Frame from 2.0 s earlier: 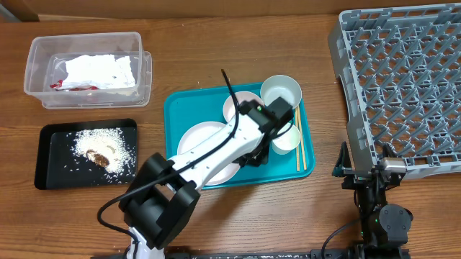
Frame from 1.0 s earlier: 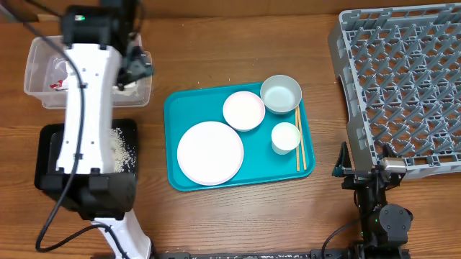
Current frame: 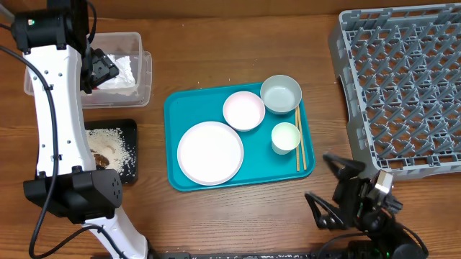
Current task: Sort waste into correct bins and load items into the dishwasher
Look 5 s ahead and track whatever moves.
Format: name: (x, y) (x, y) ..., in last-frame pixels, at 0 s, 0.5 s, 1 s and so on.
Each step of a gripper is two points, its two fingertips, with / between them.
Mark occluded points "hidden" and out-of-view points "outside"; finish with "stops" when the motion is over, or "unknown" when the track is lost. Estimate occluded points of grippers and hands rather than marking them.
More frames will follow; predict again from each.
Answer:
robot's right gripper: (308, 192)/(324, 155) (326, 174)/(329, 151) (324, 120)/(358, 124) (265, 139)/(302, 131) (261, 140)/(283, 138) (264, 139)/(280, 138) (266, 137)/(277, 136) (271, 144)/(280, 144) (277, 143)/(277, 143) (303, 99)/(304, 99) outside

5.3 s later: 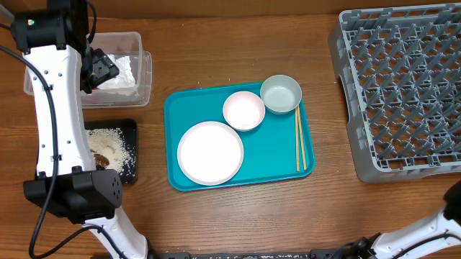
small white cup: hidden hidden (460, 86) (460, 91) (460, 97) hidden hidden hidden hidden hidden hidden

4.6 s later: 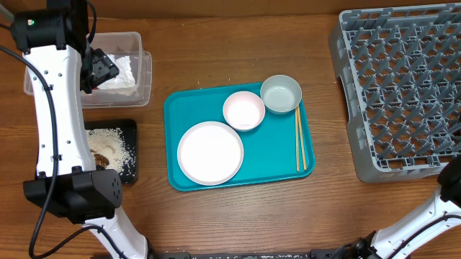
robot's right gripper: outside outside outside (391, 50)/(422, 78) (317, 111)/(331, 114) (289, 142)/(302, 143) (288, 140)/(301, 141) (288, 143)/(301, 144) (287, 143)/(300, 143) (287, 144)/(299, 145) (292, 144)/(293, 144)

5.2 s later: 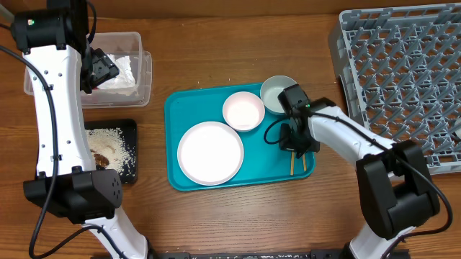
wooden chopstick: (295, 142) (334, 93) (367, 60) (381, 52) (370, 60) (368, 58) (363, 78) (362, 83) stops
robot's right gripper: (295, 148)/(295, 148) (323, 105)/(323, 105) (377, 67)/(377, 67) (376, 69)/(377, 69) (367, 74)/(368, 74) (368, 72)/(368, 72) (362, 75)/(372, 75) (358, 77)/(370, 78) (301, 102)/(332, 107) (295, 137)/(307, 138) (291, 143)/(301, 144)

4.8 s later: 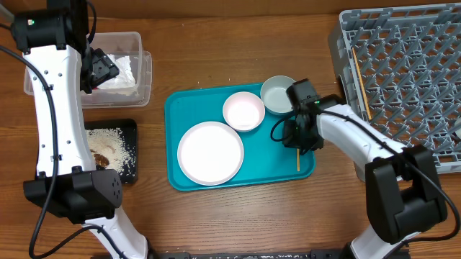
wooden chopstick: (297, 139) (297, 139) (300, 145) (332, 94) (360, 66) (379, 47) (369, 58) (362, 82) (362, 82) (362, 82) hidden
robot's right gripper: (289, 143)/(301, 144) (292, 142)/(302, 143) (301, 149)/(301, 149) (334, 100)/(334, 100) (390, 48)/(390, 48) (378, 65)/(378, 64) (368, 73)/(370, 73) (360, 75)/(377, 72) (348, 76)/(382, 77) (309, 65)/(328, 71) (271, 80)/(296, 84)

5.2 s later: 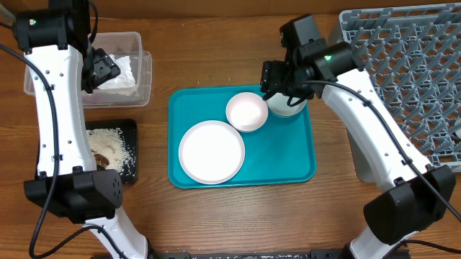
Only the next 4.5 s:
grey bowl: (286, 98) (286, 98) (286, 98) (288, 99) (295, 89) hidden hidden (460, 30) (457, 46) (455, 62)
robot's right gripper: (263, 84)/(291, 87) (258, 78)/(279, 85) (263, 86)/(278, 93) (268, 93)/(275, 97) (278, 80)/(278, 80) (360, 37)/(361, 37) outside outside (460, 31)/(460, 32) outside

